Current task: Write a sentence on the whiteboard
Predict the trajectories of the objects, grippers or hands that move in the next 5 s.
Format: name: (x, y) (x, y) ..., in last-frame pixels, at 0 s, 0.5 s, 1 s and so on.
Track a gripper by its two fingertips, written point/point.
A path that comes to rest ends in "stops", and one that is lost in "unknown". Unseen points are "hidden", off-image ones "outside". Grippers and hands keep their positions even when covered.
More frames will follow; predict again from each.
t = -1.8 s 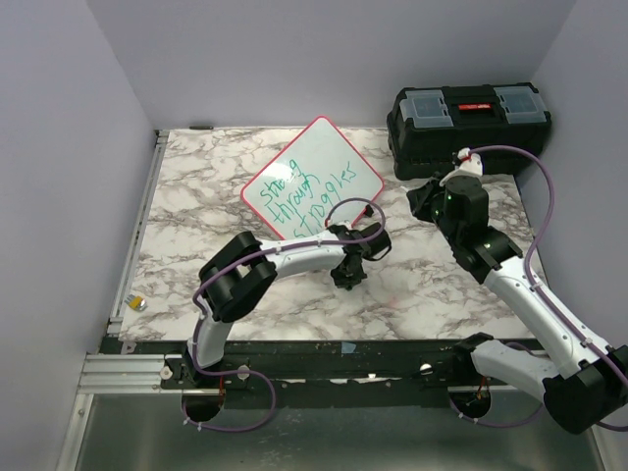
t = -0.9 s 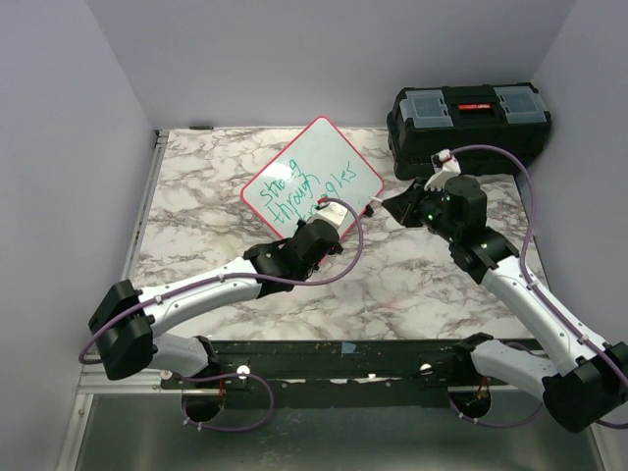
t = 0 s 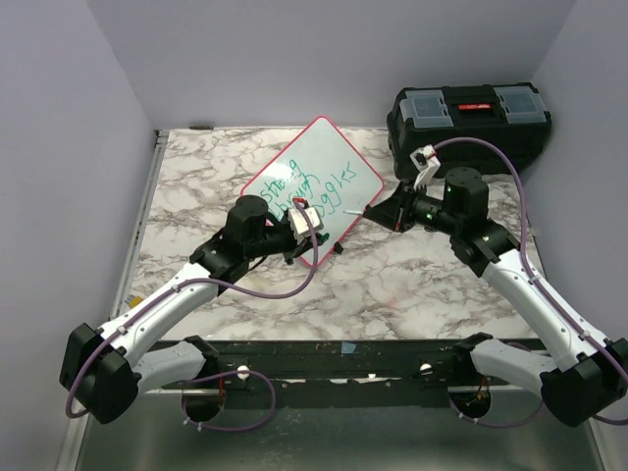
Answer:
white marker pen: (370, 214) (359, 227) (354, 229) (352, 229) (353, 226) (354, 224) (353, 225) (352, 226) stops
robot's right gripper: (366, 212)/(367, 212) (356, 225)/(357, 225) (351, 228)/(352, 227) (348, 227)/(349, 227) (348, 225)/(349, 225) (351, 222)/(352, 222) (349, 223)/(350, 223) (349, 225)/(350, 225) stops

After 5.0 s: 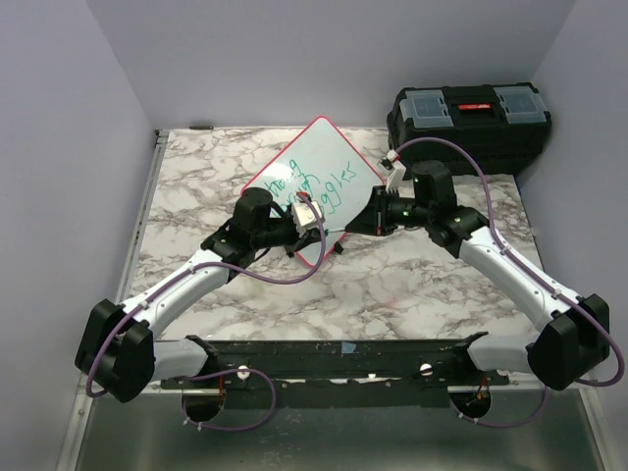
white marker pen: (350, 230) (352, 227) (353, 226) (350, 228) (347, 233) (344, 239) (341, 247) (339, 257) (341, 251) (347, 242) (382, 243)
green marker cap: (326, 232) (326, 230) (327, 229) (326, 233) (327, 238) (325, 246) (323, 255) hidden hidden (331, 237) (367, 235)
robot's left gripper: (323, 235)/(323, 235) (324, 232)/(324, 232) (325, 230)/(325, 231) (324, 234)/(324, 235) (326, 240)/(326, 241) (325, 249)/(325, 250) (325, 261)/(326, 262) (323, 277)/(323, 278) (325, 262)/(326, 270) (334, 226)/(340, 262) (307, 195)/(332, 222)
robot's right gripper: (347, 228)/(348, 228) (349, 225)/(350, 225) (350, 223)/(351, 223) (346, 225)/(347, 225) (342, 232)/(344, 231) (336, 242)/(338, 241) (333, 253)/(334, 252) (330, 268)/(331, 267) (330, 259)/(331, 258) (338, 238)/(340, 237) (380, 234)/(382, 234)

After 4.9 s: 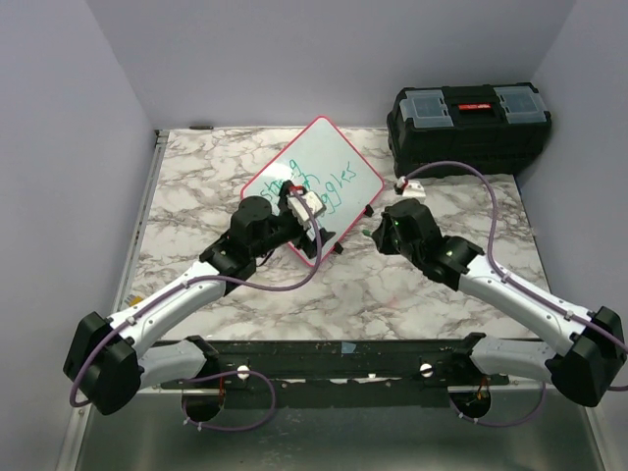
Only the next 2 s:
white marker pen: (382, 241) (386, 253) (386, 263) (381, 268) (381, 269)
green marker cap: (367, 234) (370, 245) (371, 253) stops
robot's left gripper: (312, 200)/(334, 230) (290, 176)/(323, 192) (278, 173)/(313, 185) (267, 176)/(303, 186) (235, 191)/(273, 195)
robot's right gripper: (376, 233)/(378, 233) (390, 251)/(392, 252) (381, 254)/(388, 256) (377, 251)/(402, 257) (379, 230)/(408, 234)

